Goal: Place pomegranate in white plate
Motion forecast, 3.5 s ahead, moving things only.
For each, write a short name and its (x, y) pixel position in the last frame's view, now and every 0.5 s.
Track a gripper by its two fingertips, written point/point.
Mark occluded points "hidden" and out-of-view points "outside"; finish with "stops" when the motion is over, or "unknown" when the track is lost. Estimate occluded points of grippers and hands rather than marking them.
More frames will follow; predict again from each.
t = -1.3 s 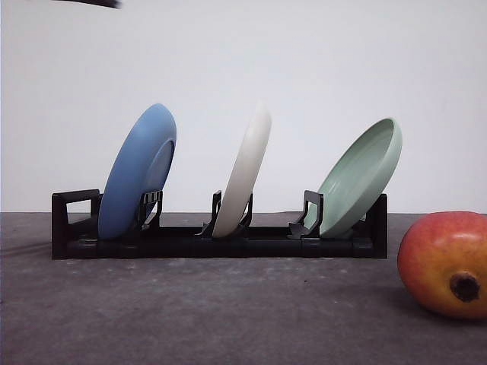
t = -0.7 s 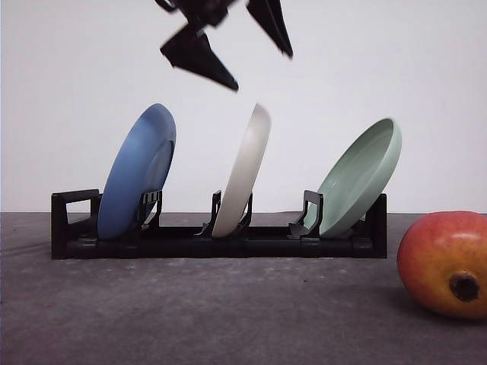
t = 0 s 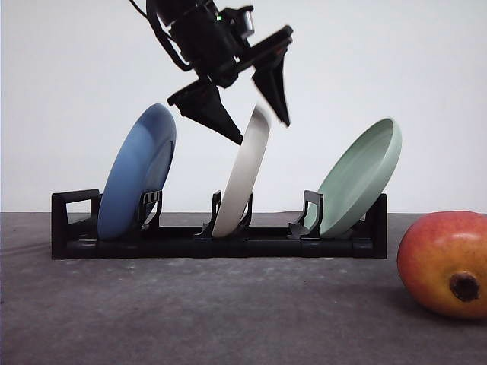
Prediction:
white plate: (243, 170) (243, 170) (268, 88) (247, 139) (226, 190) (204, 240) (183, 291) (172, 318)
robot's left gripper: (267, 139)/(291, 127) (286, 133)/(286, 133) (310, 38)/(310, 38) outside (232, 10)/(232, 10) (274, 327)/(274, 327) (239, 326)/outside outside

